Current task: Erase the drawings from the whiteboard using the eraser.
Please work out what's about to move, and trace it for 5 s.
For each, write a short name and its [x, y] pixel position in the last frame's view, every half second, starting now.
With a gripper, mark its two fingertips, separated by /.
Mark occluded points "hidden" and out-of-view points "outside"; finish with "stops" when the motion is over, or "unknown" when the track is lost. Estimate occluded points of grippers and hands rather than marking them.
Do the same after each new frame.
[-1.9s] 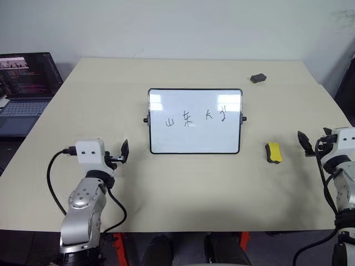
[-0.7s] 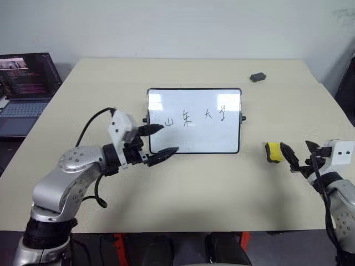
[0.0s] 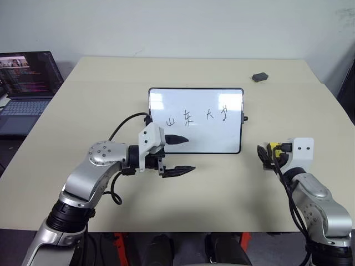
yellow and black eraser: [273, 152] [273, 152] [273, 152] [275, 152] [276, 152] [273, 157] [253, 160] [247, 106] [238, 101] [224, 114] [224, 120]
left gripper: [189, 140]/[196, 167] [200, 140]/[205, 168] [200, 142]/[205, 170] [199, 143]/[204, 171] [196, 142]/[202, 169] [185, 137]/[197, 160] [179, 129]/[195, 150] [179, 125]/[196, 145] [181, 127]/[197, 148] stops
right gripper: [258, 145]/[282, 144] [268, 139]/[292, 139] [265, 141]/[286, 140] [267, 144]/[283, 142] [268, 145]/[282, 144] [264, 151]/[278, 148] [242, 156]/[255, 152] [235, 101]/[250, 96] [227, 96]/[241, 92] [215, 110]/[228, 106] [214, 116]/[227, 112]

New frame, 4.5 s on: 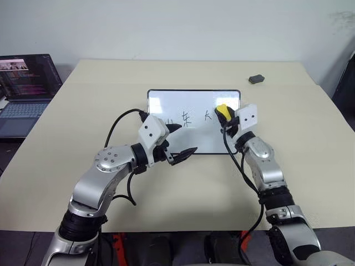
yellow and black eraser: [224, 114] [224, 120] [224, 126] [224, 130] [227, 126] [231, 122] [223, 146] [223, 129] [221, 109] [204, 127] [222, 112]
left gripper: [182, 126]/[197, 147] [181, 127]/[197, 148] [181, 128]/[197, 149] [180, 128]/[196, 148] [177, 126]/[194, 146] [174, 125]/[192, 145] [155, 130]/[175, 145] [155, 126]/[174, 143] [160, 121]/[177, 141] [161, 122]/[179, 141] [163, 124]/[180, 143]
right gripper: [215, 110]/[228, 106] [214, 116]/[227, 112] [214, 122]/[227, 118] [214, 127]/[226, 122] [217, 123]/[229, 118] [220, 119]/[233, 114] [210, 144]/[220, 137] [211, 126]/[223, 120] [211, 104]/[224, 100] [193, 124]/[205, 119] [212, 108]/[225, 103]

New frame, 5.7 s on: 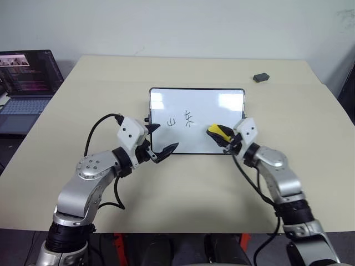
yellow and black eraser: [219, 134] [228, 151] [219, 138] [205, 112] [196, 112] [200, 110] [202, 114] [196, 129] [193, 115] [190, 100] [188, 124]
left gripper: [161, 125]/[179, 143] [148, 133]/[168, 148] [141, 132]/[163, 143] [142, 122]/[164, 135] [142, 120]/[164, 133] [142, 122]/[164, 135] [145, 123]/[165, 137] stops
right gripper: [206, 131]/[217, 125] [214, 150]/[225, 142] [206, 136]/[217, 128] [193, 110]/[204, 102] [187, 112]/[194, 103] [192, 111]/[199, 102] [194, 115]/[202, 106] [187, 131]/[193, 121] [185, 116]/[192, 107] [181, 101]/[188, 92] [180, 126]/[186, 117]

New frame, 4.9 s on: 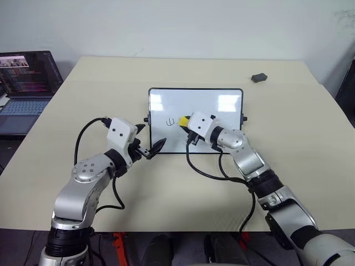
yellow and black eraser: [187, 124] [189, 121] [190, 116] [193, 109] [189, 120] [217, 141] [204, 138] [179, 104] [173, 127] [182, 110] [174, 126]
left gripper: [146, 125]/[166, 138] [146, 125]/[167, 138] [147, 125]/[167, 138] [147, 125]/[168, 138] [147, 127]/[168, 140] [131, 127]/[154, 136] [126, 125]/[149, 135] [128, 125]/[150, 137] stops
right gripper: [180, 126]/[185, 116] [180, 122]/[188, 113] [181, 117]/[190, 108] [185, 109]/[195, 101] [181, 120]/[190, 112] [205, 140]/[215, 132] [191, 137]/[201, 129] [171, 105]/[179, 96] [166, 129]/[171, 119] [176, 112]/[182, 102] [169, 130]/[174, 120]

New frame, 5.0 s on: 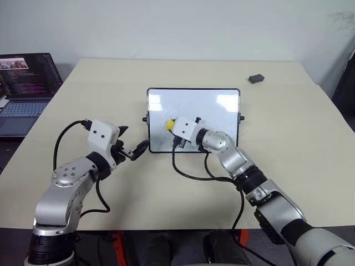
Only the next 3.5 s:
yellow and black eraser: [174, 126] [175, 126] [180, 109] [202, 112] [248, 127] [269, 148] [268, 152] [268, 153]
left gripper: [129, 127]/[150, 139] [130, 128]/[150, 141] [131, 130]/[151, 142] [140, 125]/[161, 139] [171, 123]/[185, 143] [207, 138]/[212, 165] [206, 139]/[212, 166] [185, 127]/[198, 150]
right gripper: [169, 130]/[174, 120] [169, 130]/[174, 120] [174, 112]/[181, 102] [193, 112]/[202, 104] [238, 124]/[251, 119] [261, 144]/[275, 141] [260, 143]/[276, 141] [255, 132]/[280, 130]

